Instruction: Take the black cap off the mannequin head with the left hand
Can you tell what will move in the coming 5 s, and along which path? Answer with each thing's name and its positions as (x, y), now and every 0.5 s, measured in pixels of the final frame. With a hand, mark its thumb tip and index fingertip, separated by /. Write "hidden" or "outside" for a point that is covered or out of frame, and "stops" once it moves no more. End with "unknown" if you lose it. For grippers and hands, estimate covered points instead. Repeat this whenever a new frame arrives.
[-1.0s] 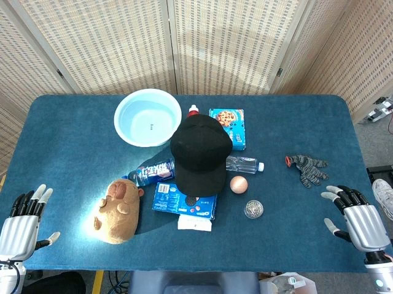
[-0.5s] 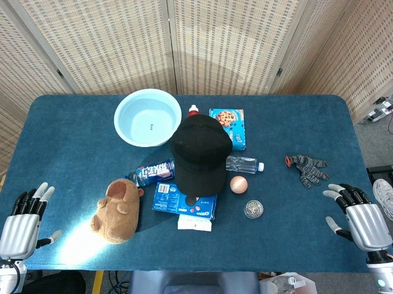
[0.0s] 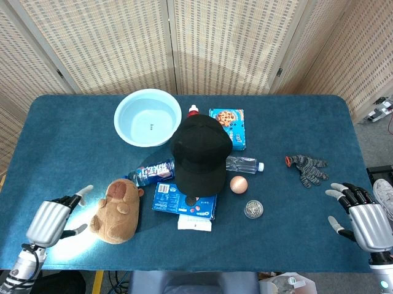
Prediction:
black cap: (201, 154) (201, 154) (201, 154) (201, 154) (201, 154) (202, 153) (202, 149) (202, 141) (195, 123) (161, 101) (115, 116)
left robot hand: (86, 225)/(92, 186) (132, 222)/(147, 198) (163, 212)/(178, 191) (180, 203)/(193, 185) (188, 197)/(199, 181) (190, 194)/(200, 180) (191, 187)/(201, 174) (191, 173)/(199, 162) (179, 147)/(186, 135) (141, 118)/(144, 108) (96, 129)/(98, 121)
right robot hand: (330, 217)/(326, 192) (333, 220)/(330, 194) (336, 222)/(334, 196) (340, 223)/(338, 196) (343, 223)/(342, 197) (346, 224)/(345, 197) (346, 222)/(345, 196) (347, 223)/(346, 196) (348, 224)/(347, 197) (347, 224)/(345, 197) (341, 222)/(339, 196)

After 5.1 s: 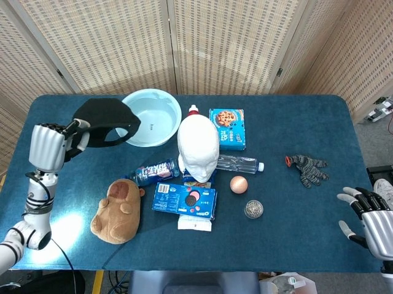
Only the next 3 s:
black cap: (106, 121) (82, 139) (79, 146) (79, 151) (79, 157) stops
left robot hand: (87, 134)/(89, 126) (74, 147)/(76, 140) (73, 160)/(77, 151) (74, 176)/(79, 162) (61, 191)/(67, 158) (50, 199)/(48, 158) (46, 215)/(37, 173)
right robot hand: (340, 222)/(338, 196) (337, 222)/(334, 196) (335, 223)/(332, 196) (333, 224)/(330, 197) (333, 224)/(330, 197) (332, 223)/(328, 197) (327, 223)/(323, 197)

